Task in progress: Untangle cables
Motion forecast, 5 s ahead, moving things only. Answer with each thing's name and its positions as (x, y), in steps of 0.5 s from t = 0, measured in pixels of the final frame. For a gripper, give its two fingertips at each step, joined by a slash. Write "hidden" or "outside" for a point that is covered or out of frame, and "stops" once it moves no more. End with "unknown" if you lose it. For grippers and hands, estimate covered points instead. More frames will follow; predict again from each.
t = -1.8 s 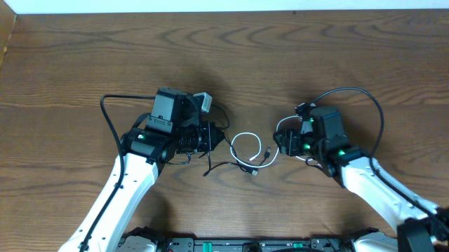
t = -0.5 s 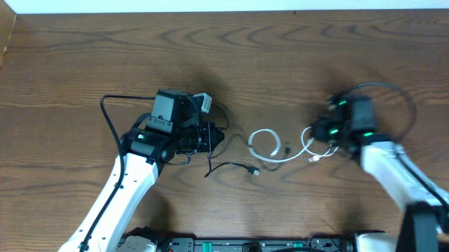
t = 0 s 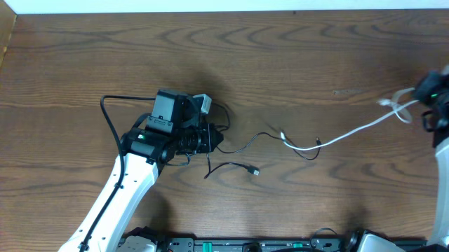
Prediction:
white cable: (365, 122) (405, 115) (421, 118) (388, 111) stops
thin black cable: (239, 134) (232, 132) (228, 136) (232, 136) (253, 140) (262, 143) (262, 143) (262, 143) (262, 143) (261, 142) (259, 140)
thick black cable: (216, 140) (212, 139) (212, 138) (218, 136) (241, 140) (250, 143) (250, 143) (250, 143) (250, 143) (249, 144) (246, 141)
robot's left gripper: (221, 137)/(222, 137) (210, 142)/(211, 142) (209, 142)/(210, 142) (221, 126)/(222, 126) (240, 136)/(254, 143) (213, 148)/(230, 153) (215, 152)/(231, 157) (215, 152)/(231, 157) (205, 147)/(221, 149) stops
robot's right gripper: (444, 81)/(444, 81) outside outside (430, 69)/outside (339, 102)/(364, 107) (289, 130)/(312, 128) (262, 147)/(282, 150) (256, 155)/(265, 157) (249, 160)/(255, 162) (246, 167)/(251, 169) (252, 165)/(252, 165)

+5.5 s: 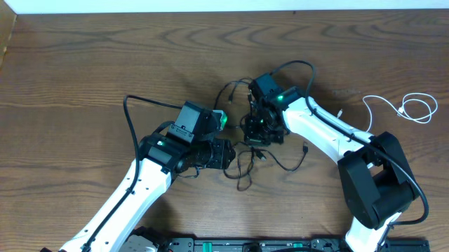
thin black cable: (257, 137) (258, 128) (269, 130) (279, 144) (276, 144) (276, 144) (276, 144) (271, 141) (262, 132) (253, 120) (258, 118)
thick black cable: (243, 132) (243, 117) (263, 116) (261, 137) (260, 139) (260, 139) (259, 138) (256, 133) (250, 113) (258, 93) (274, 88)
robot's left gripper: (220, 153)/(235, 155) (222, 154)/(237, 156) (222, 153)/(237, 155) (222, 153)/(237, 155) (201, 154)/(218, 154) (185, 151)/(202, 148) (184, 151)/(202, 148) (184, 151)/(202, 148) (201, 143)/(222, 140) (219, 137)/(241, 138) (233, 154)/(258, 157)
robot's right gripper: (249, 143)/(249, 143) (251, 121)/(251, 121) (320, 62)/(320, 62) (351, 83)/(355, 83) (278, 125)/(289, 124) (241, 160)/(250, 160) (230, 167)/(235, 167) (229, 168)/(229, 168) (243, 95)/(243, 95) (260, 80)/(260, 80) (273, 60)/(273, 60)

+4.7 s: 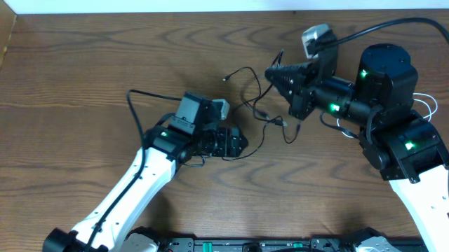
thin black cable: (257, 119) (260, 118) (265, 116) (265, 117) (265, 118) (266, 117) (266, 116) (265, 113) (263, 110) (261, 108) (253, 113)
thick black cable: (265, 91) (281, 85) (289, 85) (290, 86) (292, 87) (292, 87) (292, 87) (292, 87) (292, 87) (292, 87) (313, 91)
robot's left gripper: (223, 141)/(247, 143) (231, 160)/(257, 163) (226, 160)/(252, 164) (225, 164)/(252, 158) (230, 168)/(252, 148) (242, 171)/(261, 151) (249, 177)/(267, 160) (243, 169)/(260, 152) (243, 161)/(258, 142) (242, 163)/(255, 146) (225, 155)/(226, 155)
robot's right gripper: (268, 72)/(268, 72) (277, 62)/(277, 62) (286, 58)/(286, 58) (290, 57)/(290, 57) (290, 59)/(290, 59) (290, 59)/(290, 59) (290, 59)/(290, 59) (290, 59)/(290, 59) (290, 60)/(290, 60) (290, 62)/(290, 62) (327, 61)/(327, 61)

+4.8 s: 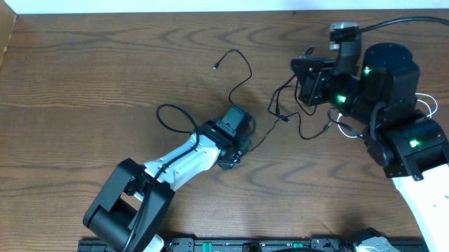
white cable: (390, 113) (390, 113) (430, 124) (443, 146) (443, 146) hidden (443, 146) (443, 146) (443, 146) hidden (443, 146)
thin black cable: (260, 109) (244, 118) (237, 126) (234, 126) (234, 126) (234, 126) (234, 126) (235, 125) (241, 120) (302, 99) (379, 124)
thick black cable: (293, 88) (344, 94) (414, 106) (422, 113) (394, 109) stops
robot's left gripper: (238, 153)/(239, 152) (210, 162)/(211, 161) (186, 167)/(187, 166) (196, 144)/(197, 143) (222, 129)/(224, 129) (169, 148)/(191, 143) (142, 158)/(173, 143) (142, 159)/(173, 144) (141, 162)/(172, 148) stops
robot's right gripper: (296, 62)/(296, 62) (402, 79)/(402, 79) outside outside (392, 69)/(411, 82) (295, 109)/(315, 109) (243, 140)/(263, 137) (217, 139)/(231, 140) (245, 132)/(245, 132) (377, 73)/(377, 73) outside

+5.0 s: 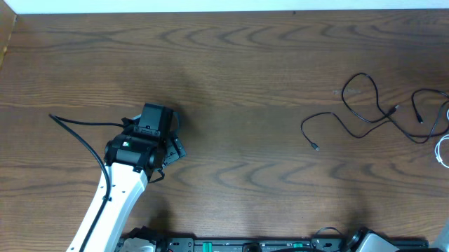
thin black cable: (379, 124) (368, 130) (368, 129) (368, 129) (369, 128) (381, 123) (408, 112) (402, 111) (395, 110) (391, 109) (391, 109)
robot's left gripper: (141, 162)/(172, 148) (141, 162)/(172, 148) (141, 162)/(172, 148) (141, 163)/(172, 148) (141, 163)/(172, 148) (141, 164)/(172, 149) (141, 164)/(172, 149) (141, 164)/(172, 149) (167, 128)/(196, 117) (165, 161)/(197, 156) (153, 173)/(186, 166)
robot's right gripper: outside (447, 70)/outside (347, 103)/(366, 111) (292, 121)/(309, 122) (289, 122)/(290, 122) (336, 103)/(336, 103) (435, 83)/(442, 91) (414, 77)/(440, 105) (344, 79)/(375, 90) (320, 123)/(356, 126) (314, 147)/(349, 148)

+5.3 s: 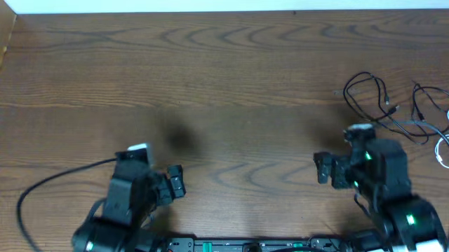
robot's left gripper: (145, 174)/(180, 168) (143, 173)/(178, 167) (143, 173)/(178, 167) (143, 173)/(178, 167) (143, 173)/(178, 167) (143, 173)/(178, 167) (143, 173)/(178, 167) (143, 173)/(178, 167) (143, 173)/(178, 167) (140, 173)/(176, 168) (128, 153)/(162, 148)
robot's right gripper: (316, 155)/(352, 152) (319, 163)/(357, 160) (320, 172)/(357, 169) (341, 159)/(383, 157) (345, 146)/(388, 145) (341, 136)/(383, 134) (333, 142)/(373, 140) stops

